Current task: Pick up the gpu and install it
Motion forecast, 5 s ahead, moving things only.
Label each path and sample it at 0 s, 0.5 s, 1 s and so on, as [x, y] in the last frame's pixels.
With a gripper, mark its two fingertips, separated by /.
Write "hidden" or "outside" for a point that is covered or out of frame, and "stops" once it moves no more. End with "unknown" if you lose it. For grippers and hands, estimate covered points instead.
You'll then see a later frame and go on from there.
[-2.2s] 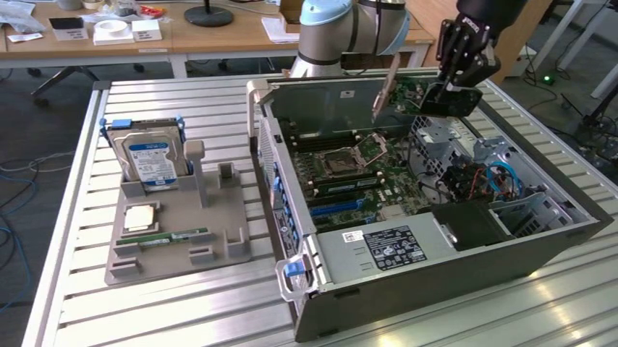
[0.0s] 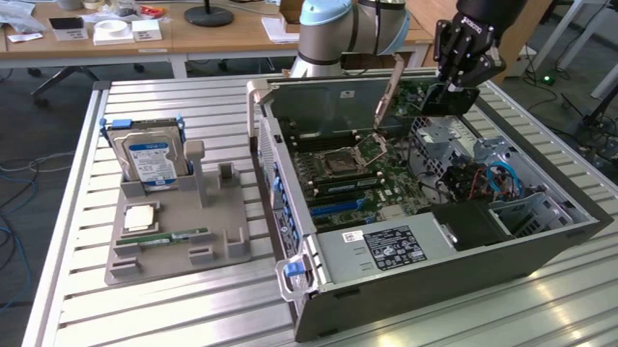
graphics card: [429, 98] [428, 99] [427, 100] [426, 100] [425, 101] [423, 103] [422, 105] [418, 108] [414, 112] [411, 116] [407, 121]
gripper: [435, 95]/[440, 101] [434, 95]/[439, 101] [434, 95]/[438, 102] [432, 96]/[437, 103] [431, 97]/[435, 104] [429, 99]/[434, 105] [428, 101]/[433, 108] [425, 104]/[430, 111] [420, 107]/[425, 114] [417, 112]/[422, 118] [413, 116]/[418, 123]

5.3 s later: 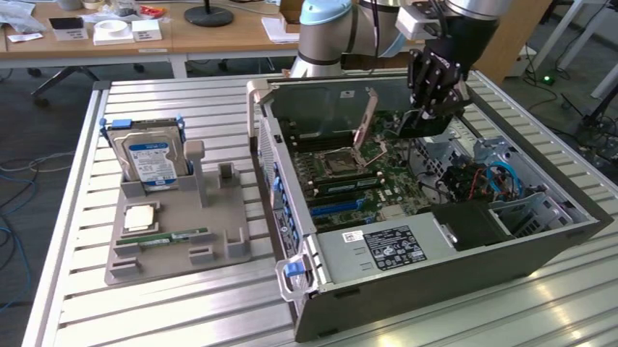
graphics card: [405, 123] [402, 127] [399, 131] [398, 132] [397, 134] [395, 136] [393, 139] [392, 142] [390, 145] stops
gripper: [411, 119]/[416, 125] [408, 123]/[413, 130] [405, 127]/[410, 133] [405, 128]/[409, 134] [403, 130]/[408, 137] [401, 133]/[406, 140] [400, 136]/[404, 143] [398, 139]/[403, 146] [396, 142]/[401, 148] stops

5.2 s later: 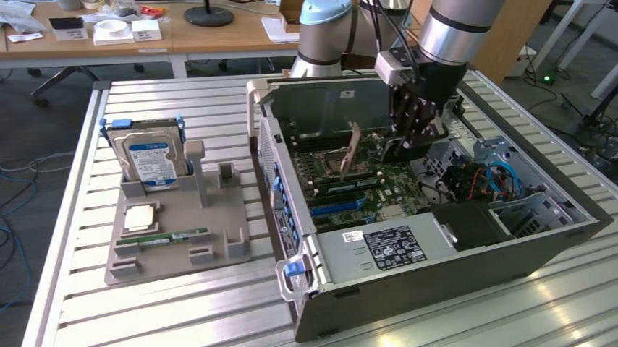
graphics card: [386, 149] [385, 152] [384, 153] [383, 155] [381, 157] [380, 159] [379, 160] [377, 162] [376, 165] stops
gripper: [393, 145]/[397, 152] [392, 147]/[397, 154] [392, 149]/[396, 156] [391, 151]/[395, 157] [389, 153]/[393, 160] [387, 155]/[392, 161] [386, 156]/[390, 163] [386, 157]/[390, 164] stops

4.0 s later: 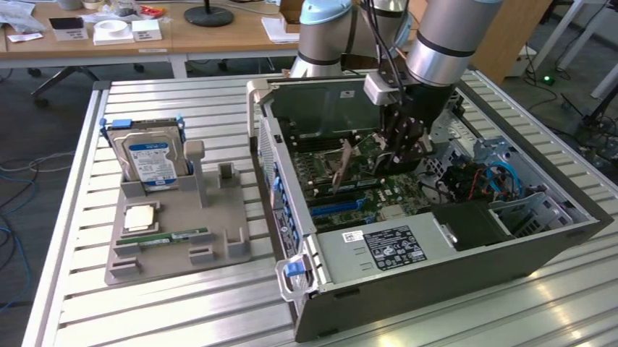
graphics card: [376, 165] [375, 166] [374, 166] [374, 167] [373, 168] [372, 169] [371, 170] [370, 170] [367, 171] [364, 173] [360, 176]
gripper: [385, 159]/[389, 166] [383, 160]/[387, 167] [383, 161]/[387, 167] [382, 161]/[386, 168] [382, 162]/[386, 168] [380, 162]/[384, 169] [379, 163]/[383, 169] [379, 163]/[382, 170] [377, 164]/[381, 170] [374, 164]/[378, 171] [369, 167]/[372, 174]

